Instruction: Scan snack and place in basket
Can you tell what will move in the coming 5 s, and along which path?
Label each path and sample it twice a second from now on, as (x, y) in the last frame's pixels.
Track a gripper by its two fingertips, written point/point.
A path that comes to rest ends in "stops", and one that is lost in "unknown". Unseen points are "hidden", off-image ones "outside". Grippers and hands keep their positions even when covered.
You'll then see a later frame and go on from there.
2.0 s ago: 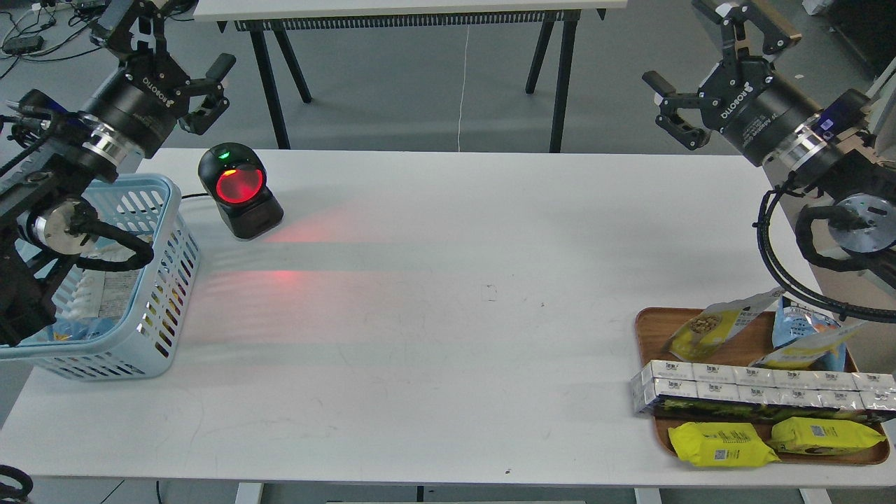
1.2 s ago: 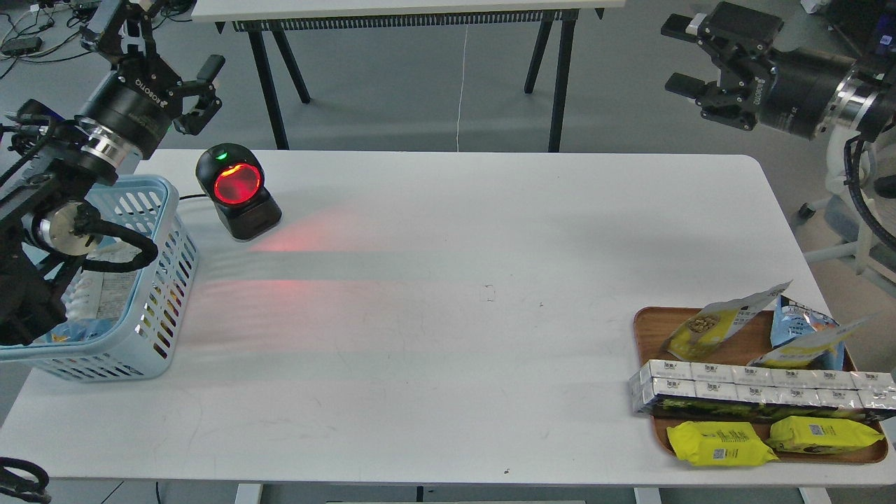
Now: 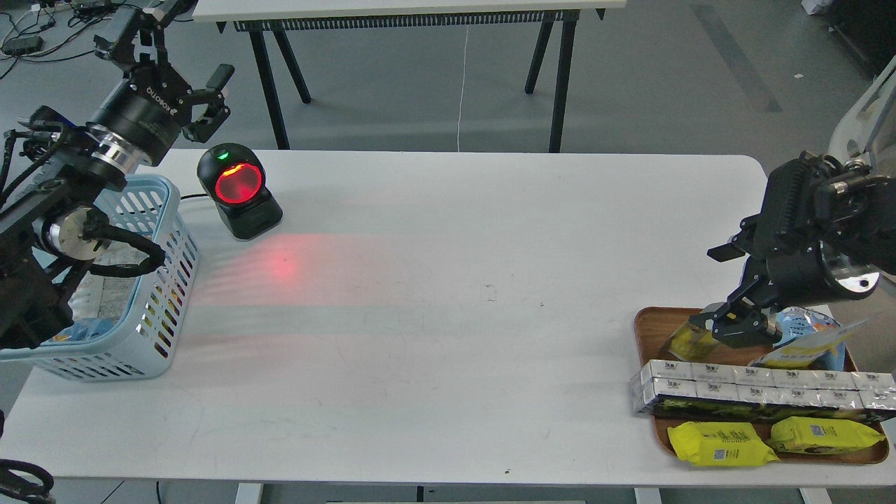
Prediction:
yellow and white snack pouch: (720, 326) (720, 326) (715, 326) (708, 314) (669, 228) (538, 216) (425, 268) (408, 314) (411, 321) stops
robot's left gripper: (191, 13)/(235, 73) (196, 12)/(240, 72) (192, 16)/(235, 75) (192, 14)/(235, 74) (191, 13)/(235, 73) (173, 1)/(218, 62) (165, 7)/(209, 67) (166, 11)/(210, 70) outside/(214, 47) outside outside
robot's right gripper: (701, 312)/(718, 251) (709, 330)/(726, 273) (714, 309)/(722, 288) (716, 291)/(716, 291) (691, 222)/(691, 222) (484, 178)/(484, 178) (409, 252)/(409, 252) (410, 324)/(405, 260) (359, 198)/(394, 154) (479, 10)/(508, 49) outside/(601, 30)

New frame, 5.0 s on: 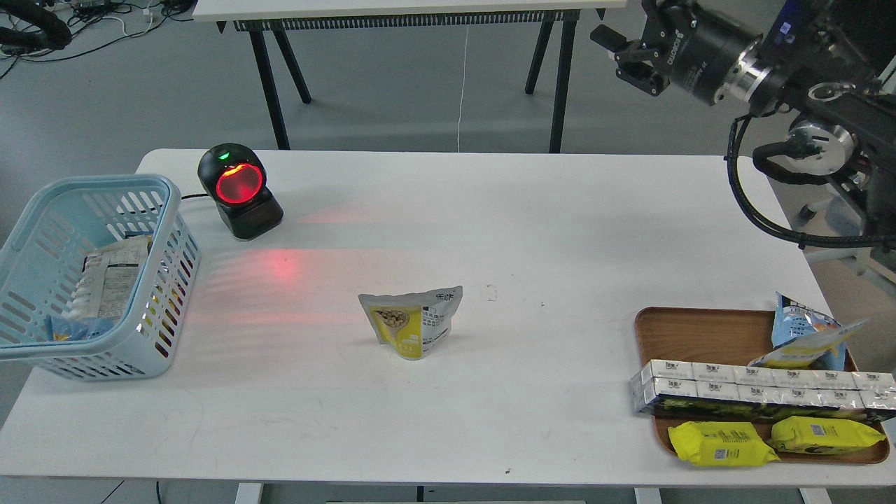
yellow and white snack pouch: (412, 321) (412, 321) (412, 321) (412, 321) (412, 321) (423, 341) (413, 307) (302, 204) (252, 162) (121, 93) (60, 164)
robot's left gripper: outside (487, 122)/(436, 89) (421, 282)/(397, 219) (415, 320)/(391, 265) (417, 326)/(397, 286) (437, 321)/(437, 321) (429, 274)/(429, 274) (319, 167)/(319, 167) (256, 140)/(256, 140) (109, 35)/(109, 35) (38, 124)/(38, 124)
robot's right gripper: outside/(602, 32) outside/(627, 59) (664, 24)/(622, 85) (673, 27)/(630, 87) (685, 35)/(639, 93) (705, 34)/(657, 93) stops

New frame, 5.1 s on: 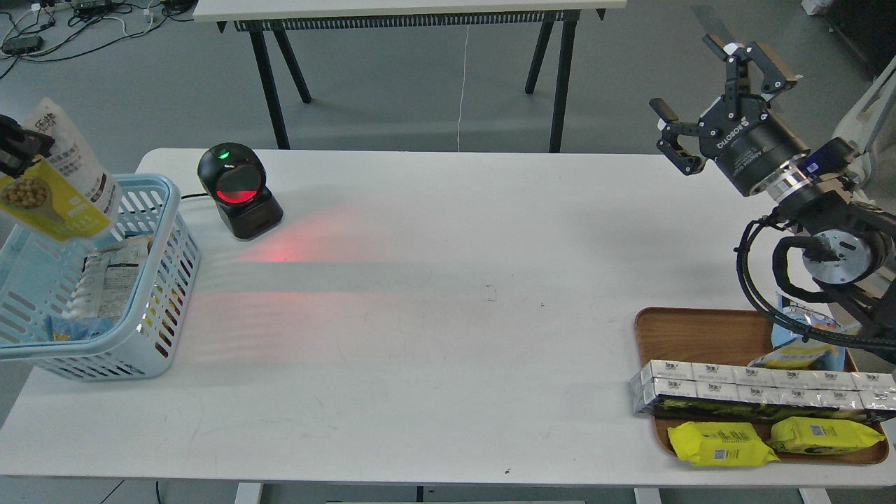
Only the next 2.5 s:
yellow and white snack pouch: (53, 179) (81, 255) (111, 254) (123, 259) stops
robot's left gripper: (41, 147)/(41, 147) (81, 213)/(79, 212) (159, 212)/(115, 176) (226, 44)/(187, 52) outside outside/(254, 32)
robot's right gripper: (710, 33)/(660, 92) (706, 38)/(657, 97) (703, 45)/(654, 105) (684, 25)/(637, 89) outside/(620, 66) (630, 1)/(591, 69)

